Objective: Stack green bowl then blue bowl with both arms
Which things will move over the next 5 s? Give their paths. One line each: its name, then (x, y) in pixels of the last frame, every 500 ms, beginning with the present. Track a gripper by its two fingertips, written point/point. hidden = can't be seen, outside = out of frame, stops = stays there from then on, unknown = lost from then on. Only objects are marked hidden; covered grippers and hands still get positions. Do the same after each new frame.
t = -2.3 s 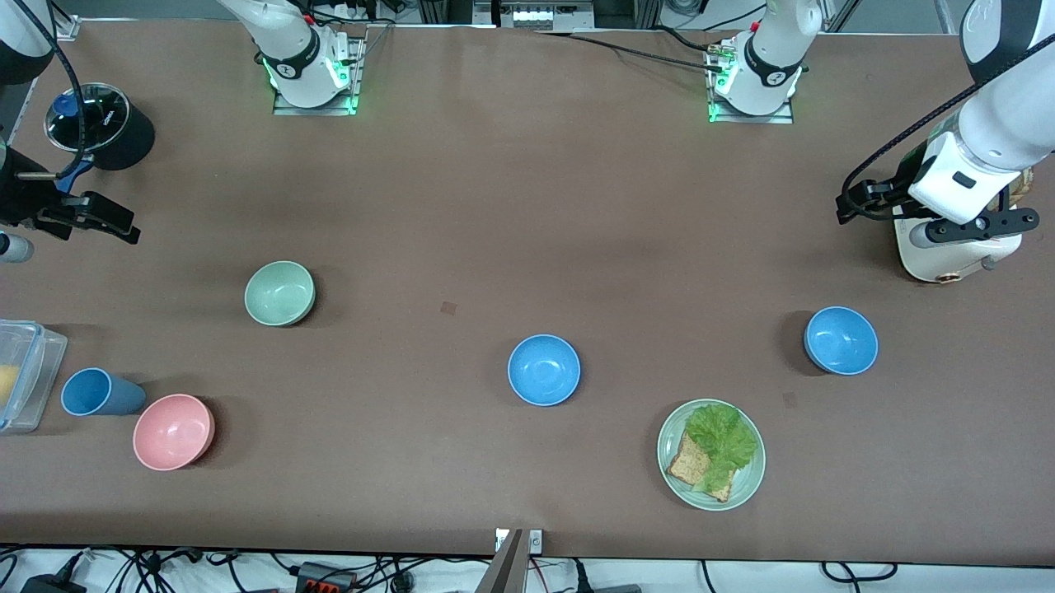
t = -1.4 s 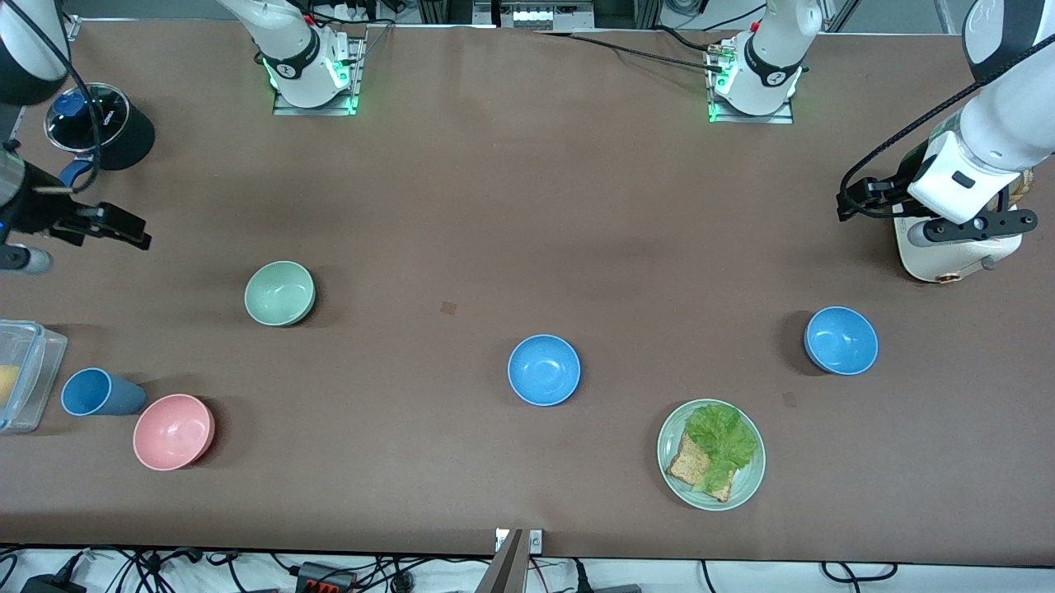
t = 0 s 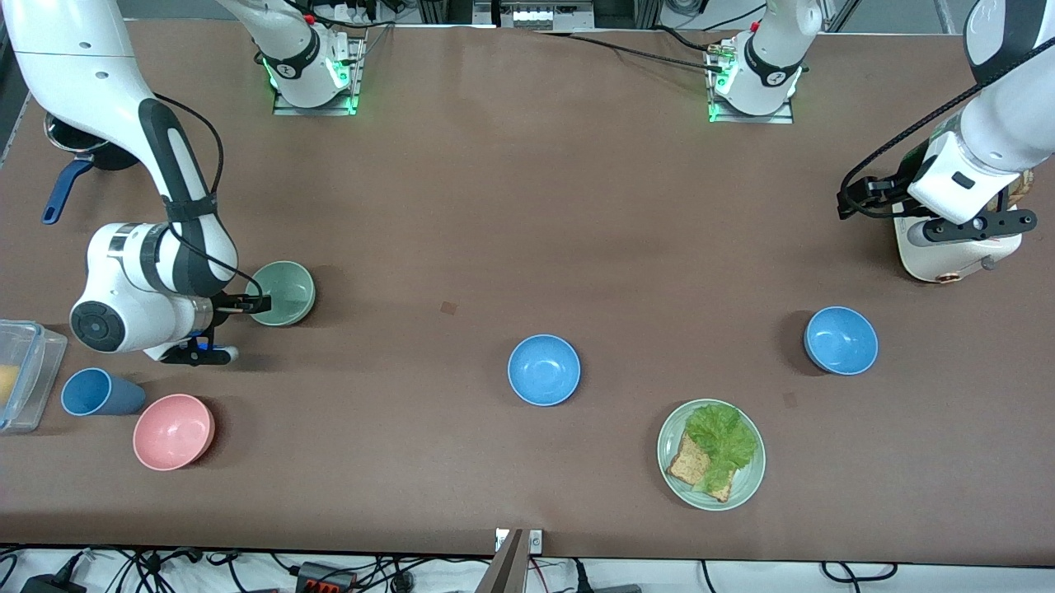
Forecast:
green bowl: (280, 293) (285, 288) (319, 288) (454, 260) (530, 239) (547, 237) stops
blue bowl: (841, 339) (841, 339) (841, 339) (841, 339) (841, 339) (841, 339) (841, 339) (836, 332) (805, 290) (768, 239) (711, 201)
robot's left gripper: (842, 213)/(901, 207) (845, 213)/(904, 206) (853, 214)/(911, 207) (857, 268)/(911, 261) (859, 327)/(906, 326) (858, 338)/(904, 339) (853, 334)/(896, 336) (858, 335)/(870, 335) (854, 327)/(856, 327) (849, 255)/(851, 256) (738, 200)/(741, 200)
robot's right gripper: (225, 298)/(265, 299) (248, 286)/(262, 287) (271, 290)/(273, 290) (421, 261)/(423, 261) (499, 235)/(501, 235) (515, 231)/(525, 231) (441, 269)/(486, 275) (315, 295)/(367, 303) (228, 310)/(280, 320) (115, 306)/(171, 311) (44, 272)/(108, 278)

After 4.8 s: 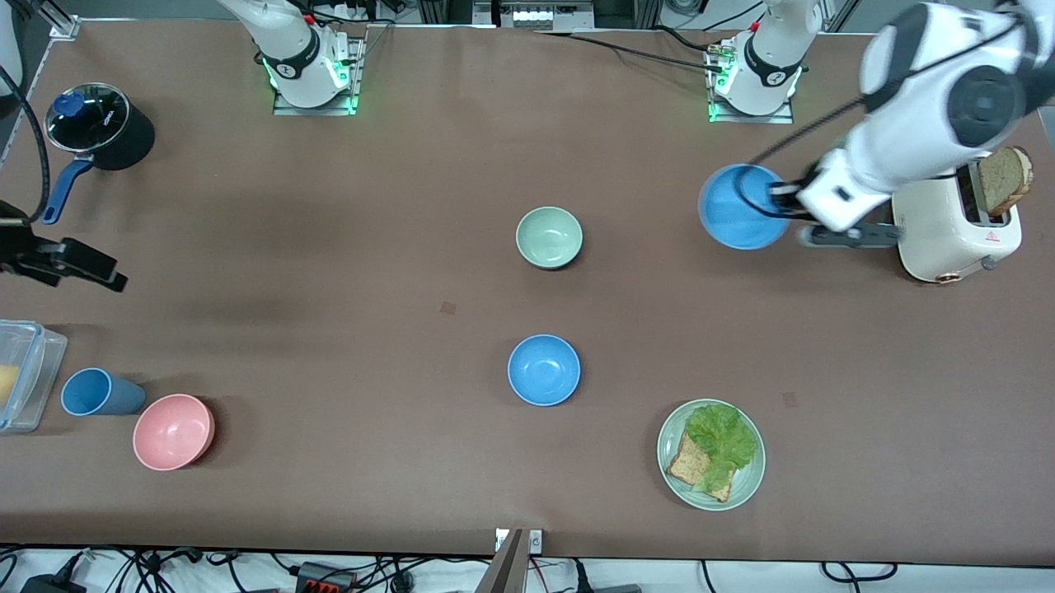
blue bowl: (743, 206) (648, 191) (577, 189) (555, 211) (546, 229) stops
robot's left gripper: (784, 210)/(786, 210) (672, 184)/(674, 185) (608, 194)/(610, 195) (591, 219)/(593, 219) (581, 237)/(583, 238) (581, 238)/(583, 238) (585, 240)/(599, 242) (626, 254)/(643, 255) (687, 264)/(706, 267) (753, 277)/(778, 285) (769, 279)/(802, 292)
robot's right gripper: (64, 282)/(123, 287) (51, 258)/(115, 263) (63, 238)/(126, 243) (71, 228)/(134, 231) (63, 218)/(127, 220) stops

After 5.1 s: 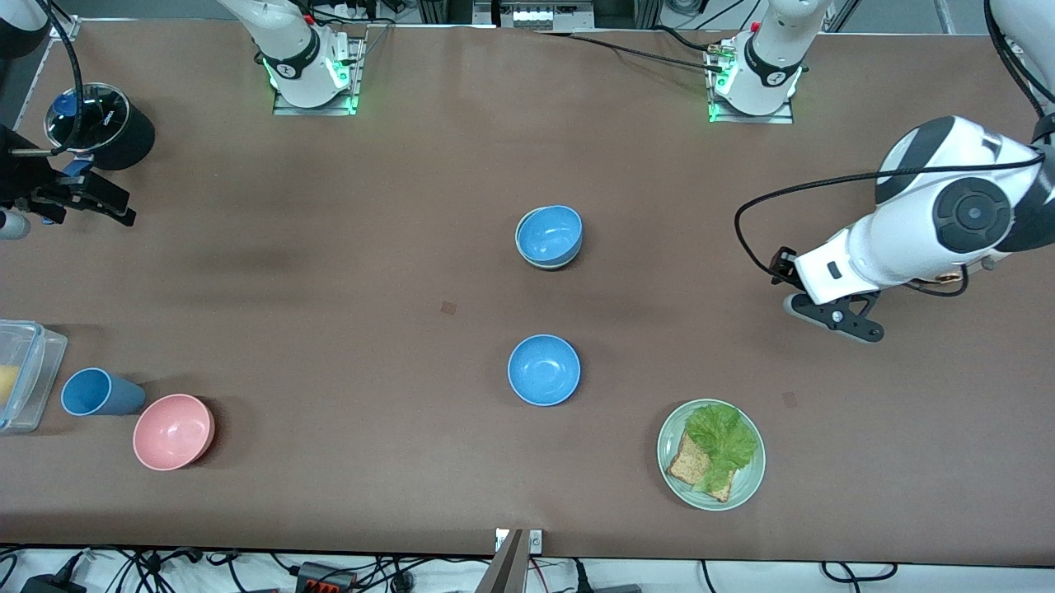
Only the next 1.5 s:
robot's left gripper: (776, 279)/(811, 292) (794, 280)/(849, 289) (881, 256)/(943, 252) (853, 242)/(913, 239)

